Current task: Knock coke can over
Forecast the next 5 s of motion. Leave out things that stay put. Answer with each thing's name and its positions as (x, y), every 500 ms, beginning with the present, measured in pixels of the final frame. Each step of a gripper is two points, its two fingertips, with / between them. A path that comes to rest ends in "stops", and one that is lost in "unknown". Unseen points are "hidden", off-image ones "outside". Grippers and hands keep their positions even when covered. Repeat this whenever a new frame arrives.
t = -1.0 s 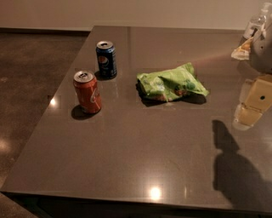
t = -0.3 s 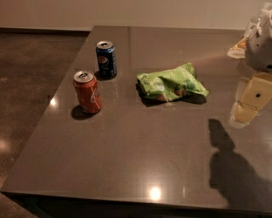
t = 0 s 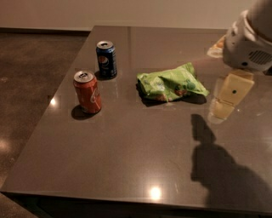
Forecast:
red coke can: (88, 92) (88, 92) (88, 92) (88, 92) (88, 92) (88, 92) (88, 92) (87, 92) (87, 91) (96, 78) (114, 73)
robot gripper: (215, 120)/(209, 53) (175, 119)/(176, 53) (146, 117)/(152, 55) (121, 117)/(132, 57) (97, 116)/(113, 58) (87, 114)/(103, 60) (79, 113)/(96, 63) (78, 105)/(91, 71) (78, 98)/(85, 80) (88, 85)/(95, 67) (107, 80)/(113, 63)

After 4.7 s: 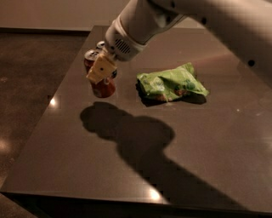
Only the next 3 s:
red coke can: (99, 74) (121, 73) (143, 82) (154, 95) (160, 103) (160, 109) (154, 116)
robot gripper: (92, 80)/(99, 63) (115, 80)/(120, 64) (137, 90)/(140, 73) (149, 104)/(151, 86) (156, 113)/(156, 95) (159, 122)/(158, 95) (161, 137)/(158, 86)

